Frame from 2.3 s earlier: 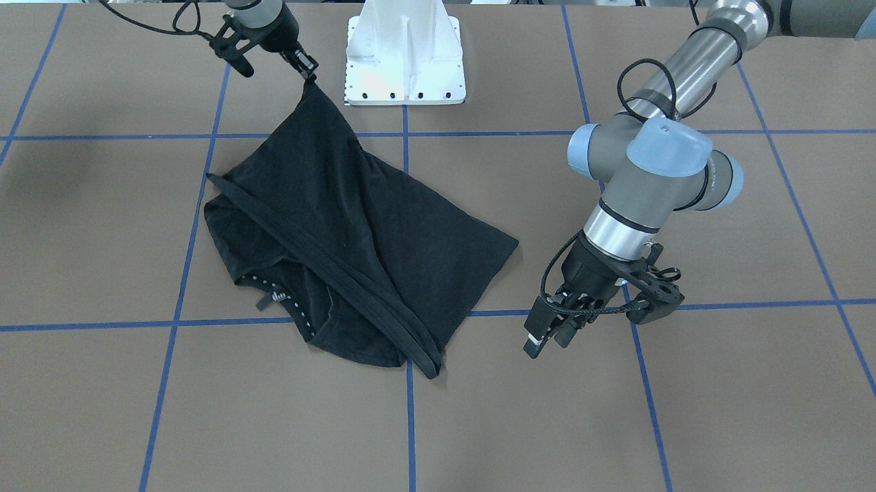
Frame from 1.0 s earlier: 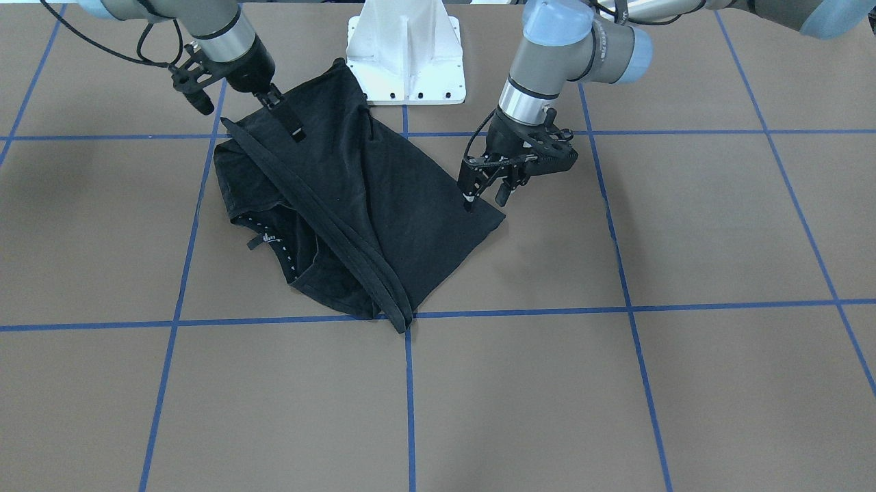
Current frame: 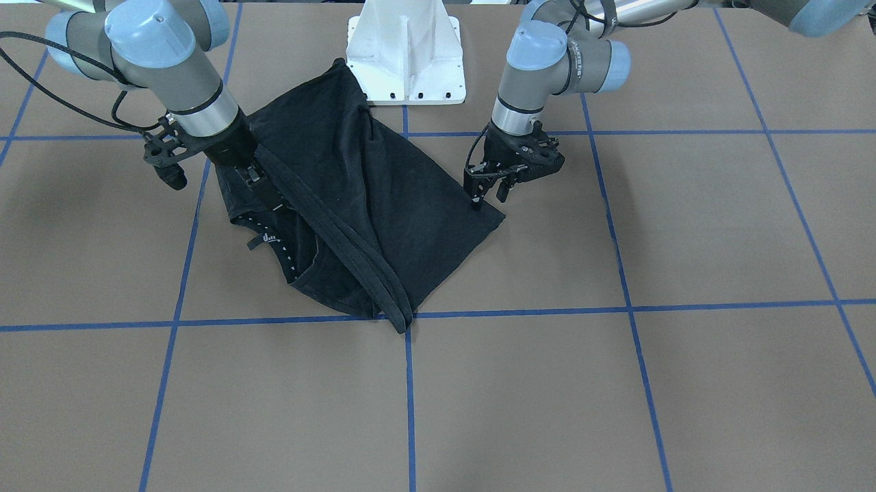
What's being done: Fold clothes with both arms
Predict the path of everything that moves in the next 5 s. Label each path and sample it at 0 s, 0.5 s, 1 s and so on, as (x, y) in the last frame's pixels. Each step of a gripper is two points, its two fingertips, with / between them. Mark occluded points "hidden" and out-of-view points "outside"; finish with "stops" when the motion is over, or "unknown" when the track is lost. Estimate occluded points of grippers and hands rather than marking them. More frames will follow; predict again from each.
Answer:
black T-shirt: (348, 202) (348, 202) (348, 202) (370, 238) (399, 286) (410, 303) stops
robot's left gripper: (499, 202)/(475, 210) (497, 207)/(476, 214) (485, 212)/(485, 212) (512, 253)/(511, 253) (509, 375)/(508, 375) (509, 423)/(496, 426) (535, 363)/(486, 367) (566, 302)/(521, 302) stops
robot's right gripper: (282, 212)/(261, 181) (281, 216)/(260, 184) (281, 216)/(259, 184) (281, 216)/(259, 184) (281, 215)/(259, 184) (298, 214)/(275, 184) (356, 197)/(324, 176) (389, 169)/(355, 160) (389, 169)/(361, 165) (379, 166)/(379, 166) (373, 165)/(373, 165)

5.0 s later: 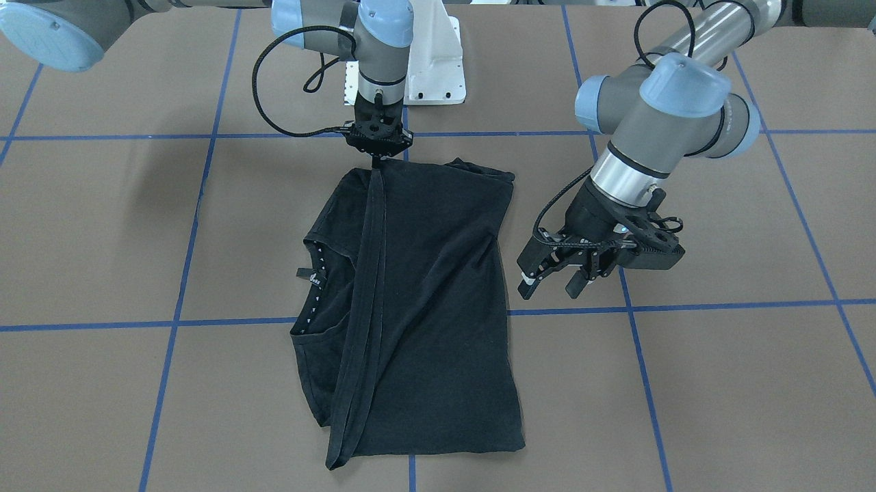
black T-shirt: (413, 310) (404, 293) (397, 282) (397, 282) (397, 282) (397, 282) (394, 278) (390, 273) stops
robot's right gripper: (375, 166)/(375, 166) (341, 142)/(341, 142) (328, 143)/(322, 141) (349, 154)/(314, 139) (360, 176)/(321, 167) (358, 186)/(343, 185) (349, 188)/(349, 188) (328, 178)/(327, 178) (314, 170)/(313, 170) (332, 171)/(296, 161) (358, 170)/(328, 145)

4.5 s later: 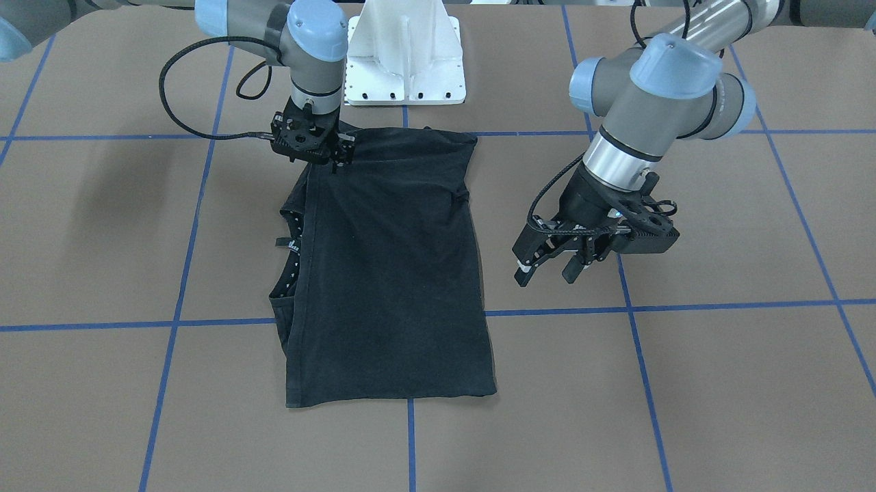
robot's left gripper: (565, 281)/(521, 283) (565, 281)/(521, 283) (565, 281)/(521, 284) (565, 281)/(521, 284) (567, 283)/(523, 285) (567, 283)/(523, 286) (567, 283)/(523, 285) (567, 283)/(523, 285) (566, 281)/(523, 284) (535, 230)/(500, 232) (491, 166)/(464, 169)
robot's right gripper: (334, 170)/(296, 160) (358, 170)/(330, 145) (347, 173)/(329, 145) (342, 166)/(325, 139) (342, 162)/(326, 136) (343, 158)/(327, 132) (342, 156)/(330, 138) (340, 150)/(335, 142) (338, 147)/(338, 146) (326, 144)/(325, 143) (325, 143)/(324, 142)

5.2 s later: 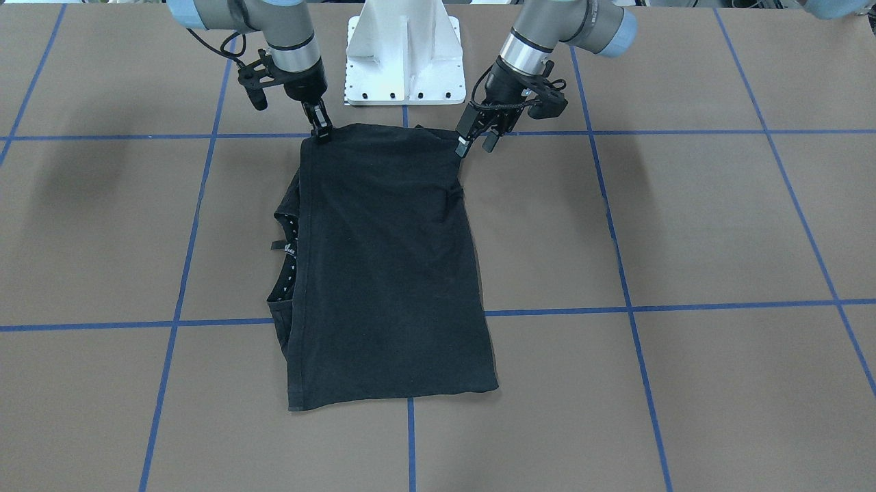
black T-shirt: (383, 268) (383, 268) (383, 267) (382, 266) (382, 266) (383, 275) (384, 285) (384, 295) (382, 309) (379, 323) (379, 324)
robot's left gripper: (485, 152)/(459, 157) (476, 141)/(453, 147) (470, 137)/(450, 142) (455, 135)/(454, 136) (450, 120)/(449, 120) (442, 86)/(441, 86) (449, 129)/(449, 129) (468, 276)/(468, 277) (512, 372)/(490, 382) (519, 356)/(478, 367) (610, 305)/(558, 295)
robot's right gripper: (325, 143)/(324, 141) (325, 143)/(324, 141) (325, 143)/(324, 141) (324, 142)/(324, 140) (321, 139)/(320, 138) (314, 119)/(314, 117) (303, 153)/(302, 152) (309, 286)/(308, 284) (311, 400)/(302, 378) (309, 425)/(283, 375) (176, 379)/(135, 350)

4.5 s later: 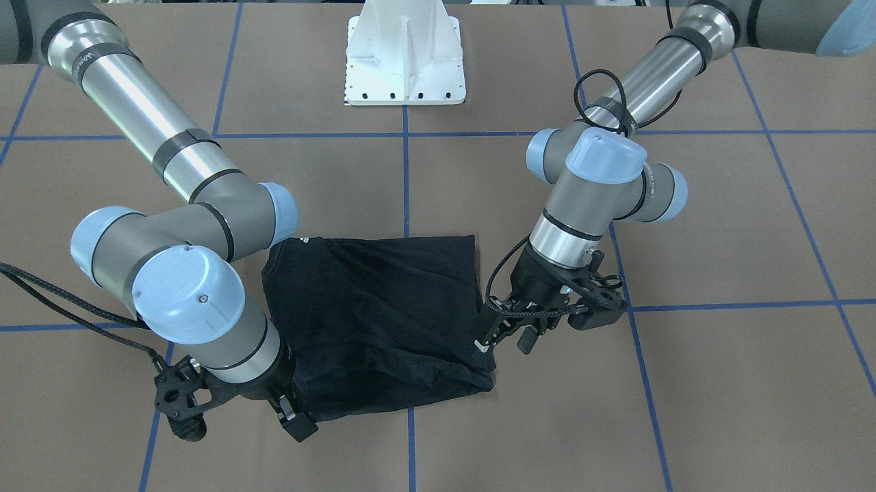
robot's left gripper: (521, 353)/(480, 364) (617, 301)/(565, 291) (779, 250)/(719, 230) outside/(828, 199) outside/(851, 184) outside/(859, 171) outside outside outside stops
robot's right gripper: (306, 423)/(279, 374) (166, 375)/(124, 348) outside outside outside outside outside stops

